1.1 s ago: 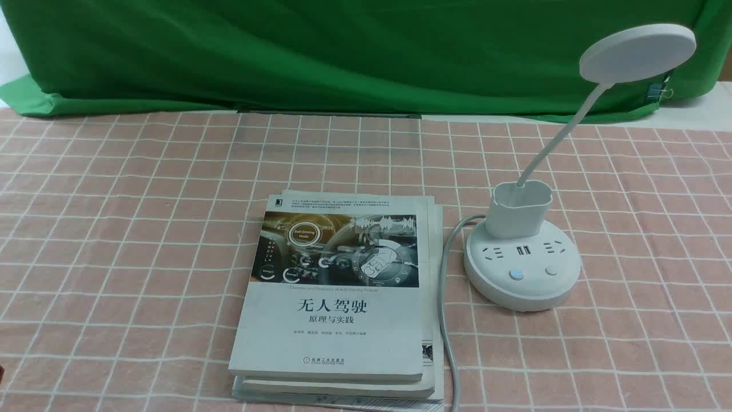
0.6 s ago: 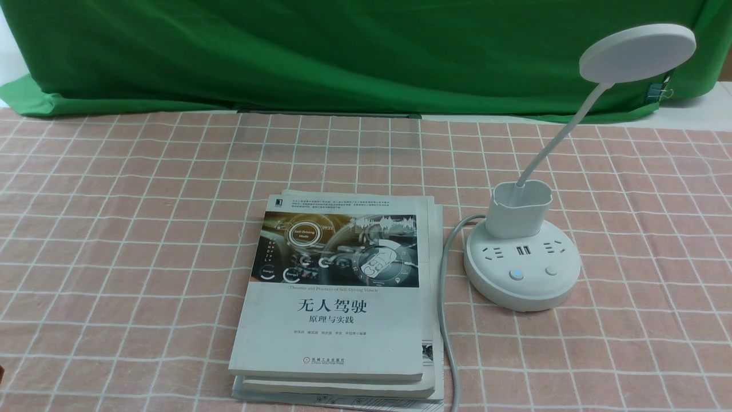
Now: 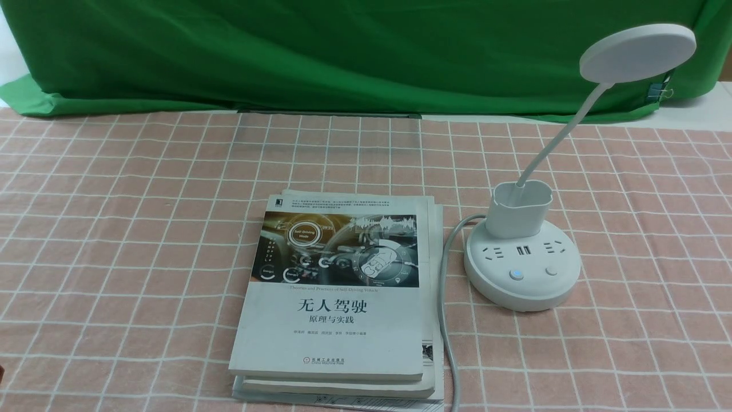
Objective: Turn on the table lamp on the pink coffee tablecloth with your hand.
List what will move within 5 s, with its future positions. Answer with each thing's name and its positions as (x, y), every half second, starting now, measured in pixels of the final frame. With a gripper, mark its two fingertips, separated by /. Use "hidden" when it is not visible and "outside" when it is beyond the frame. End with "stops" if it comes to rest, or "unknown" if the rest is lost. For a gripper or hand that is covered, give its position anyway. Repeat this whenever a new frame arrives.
robot's right gripper: outside outside (663, 315)/(668, 314) (568, 274)/(570, 273) (547, 261)/(549, 261) (546, 263)/(548, 262) (546, 263)/(548, 262) (547, 263)/(550, 262) (549, 260)/(551, 259) (545, 272)/(547, 271) (565, 244)/(567, 243)

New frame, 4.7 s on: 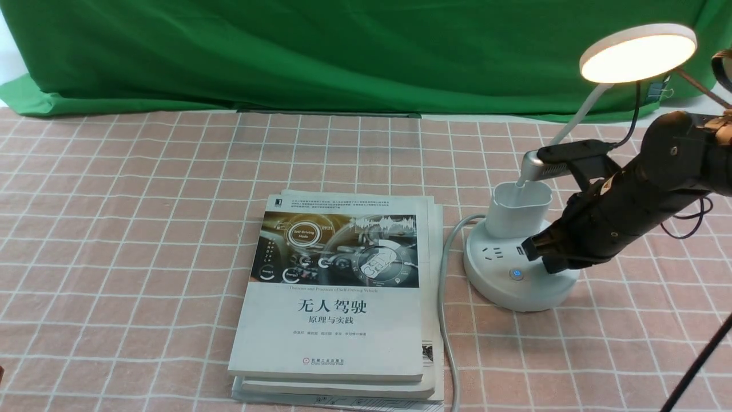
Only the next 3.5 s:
robot's right gripper: (547, 266)/(549, 266) (587, 269)/(589, 268) (683, 349)/(687, 348) outside outside outside stops

